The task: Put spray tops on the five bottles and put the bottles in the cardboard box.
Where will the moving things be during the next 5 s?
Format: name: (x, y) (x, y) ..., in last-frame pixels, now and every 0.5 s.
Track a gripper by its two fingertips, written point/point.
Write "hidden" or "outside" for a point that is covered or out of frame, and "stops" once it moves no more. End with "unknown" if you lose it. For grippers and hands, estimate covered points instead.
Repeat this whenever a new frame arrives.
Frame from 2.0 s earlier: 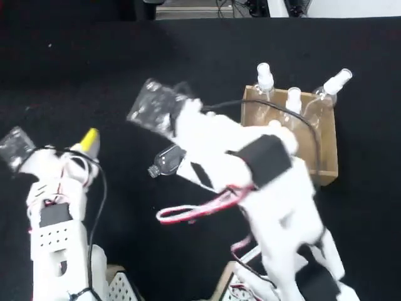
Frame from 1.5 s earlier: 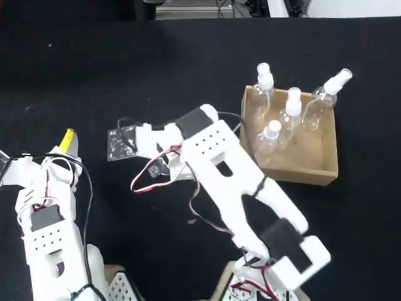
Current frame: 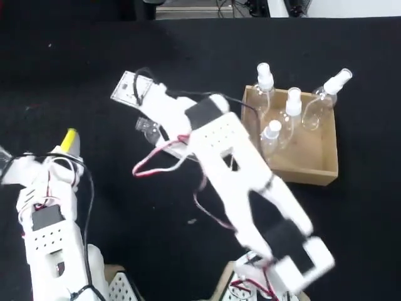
clear plastic bottle: (168, 139) (239, 139) (311, 139) (341, 144) (341, 144) (341, 144) (341, 144) (344, 150) (357, 168) (340, 170) (323, 166)
white spray top with tube: (231, 171) (231, 171) (231, 171) (231, 171) (231, 171) (230, 173) hidden hidden (113, 182) (113, 185) (113, 187)
left gripper: (75, 130)/(62, 146) (148, 163)/(129, 169) (221, 196)/(196, 191) (242, 202)/(223, 194) (239, 199)/(221, 192) (239, 196)/(221, 191) (213, 194)/(201, 191) (178, 189)/(168, 186) (130, 199)/(119, 191) (115, 212)/(98, 196) (120, 225)/(95, 200)
right gripper: (166, 152)/(177, 129) (234, 150)/(253, 134) (302, 149)/(328, 139) (331, 158)/(357, 150) (331, 158)/(357, 150) (331, 158)/(357, 150) (331, 158)/(357, 150) (331, 163)/(357, 157) (345, 175)/(369, 175) (324, 176)/(351, 177) (305, 172)/(334, 172)

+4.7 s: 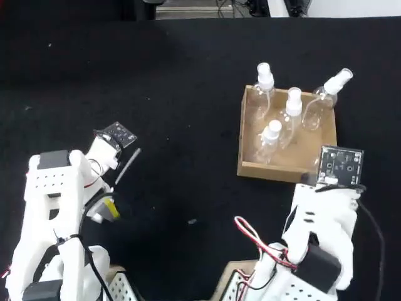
white spray top with tube: (113, 187) (113, 187) (110, 184) (107, 182) (105, 180) (98, 173) (90, 164) (92, 164) (92, 164) (104, 172) (104, 172)
left gripper: (118, 218)/(97, 198) (121, 230)/(95, 202) (104, 213)/(83, 197) (99, 204)/(78, 193) (110, 214)/(85, 195) (103, 195)/(84, 184) (86, 166)/(75, 172) (85, 156)/(76, 175) (88, 157)/(80, 179) (88, 149)/(83, 179) (105, 160)/(92, 180)

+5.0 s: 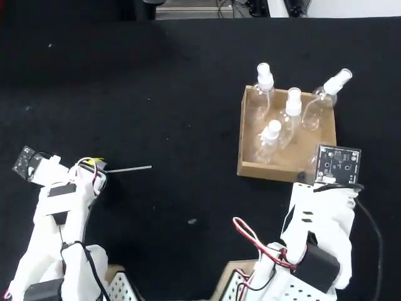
clear plastic bottle: (322, 166) (322, 166) (322, 166) (322, 166) (322, 166) (322, 166) (291, 162) (248, 157) (191, 143) (184, 141) (184, 142)
white spray top with tube: (104, 172) (103, 179) (103, 169) (103, 170) (97, 173) (88, 172) (77, 144) (69, 106) (76, 56) (112, 49) (135, 48)
left gripper: (105, 160)/(92, 180) (105, 156)/(93, 181) (90, 152)/(85, 174) (95, 154)/(88, 174) (89, 152)/(81, 171) (80, 150)/(70, 165) (68, 116)/(59, 130) (60, 71)/(49, 84) (75, 19)/(50, 30) (123, 10)/(91, 17) (149, 10)/(118, 15)
right gripper: (304, 171)/(333, 172) (304, 171)/(333, 172) (304, 171)/(333, 172) (304, 171)/(333, 172) (304, 171)/(333, 172) (304, 171)/(333, 172) (267, 165)/(303, 154) (219, 155)/(260, 133) (165, 142)/(196, 119) (161, 142)/(194, 121) (161, 144)/(194, 122)

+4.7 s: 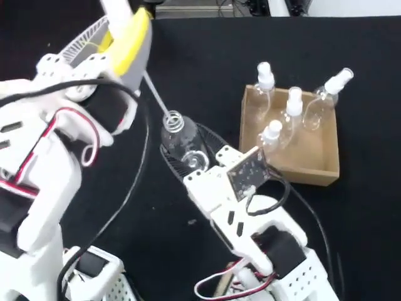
clear plastic bottle: (184, 142) (184, 142) (184, 142) (184, 142) (184, 142) (188, 144) (262, 149) (367, 125) hidden hidden hidden
white spray top with tube: (133, 48) (136, 48) (138, 36) (156, 69) (169, 109) (178, 123) (258, 122) (373, 97) hidden hidden hidden
left gripper: (147, 8)/(114, 13) (151, 11)/(120, 17) (154, 0)/(121, 0) (171, 39)/(142, 37) (191, 86)/(153, 81) (164, 93)/(120, 88) (92, 107)/(51, 113) (101, 130)/(68, 137) (121, 146)/(93, 152) (125, 149)/(97, 155) (125, 149)/(97, 156)
right gripper: (161, 144)/(194, 122) (161, 144)/(194, 122) (161, 144)/(194, 122) (161, 144)/(194, 122) (161, 144)/(194, 122) (165, 145)/(199, 123) (237, 133)/(282, 124) (339, 119)/(380, 117) outside outside outside

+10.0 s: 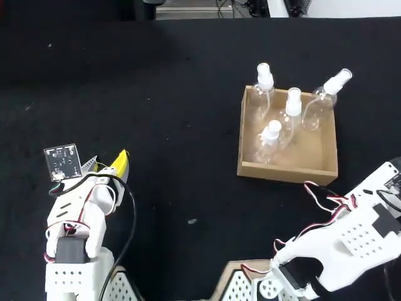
clear plastic bottle: hidden hidden hidden hidden (343, 146) (341, 145) (340, 143) (337, 142) (333, 143) (330, 143) (326, 145)
white spray top with tube: hidden hidden hidden hidden (354, 131) (353, 129) (352, 127) (350, 127) (345, 127) (341, 127) (338, 130)
right gripper: outside outside outside outside (336, 124)/(363, 137) (336, 121)/(365, 135) (336, 116)/(367, 132) (334, 116)/(364, 131) (330, 117)/(359, 132) (326, 119)/(353, 132) (324, 122)/(349, 135)

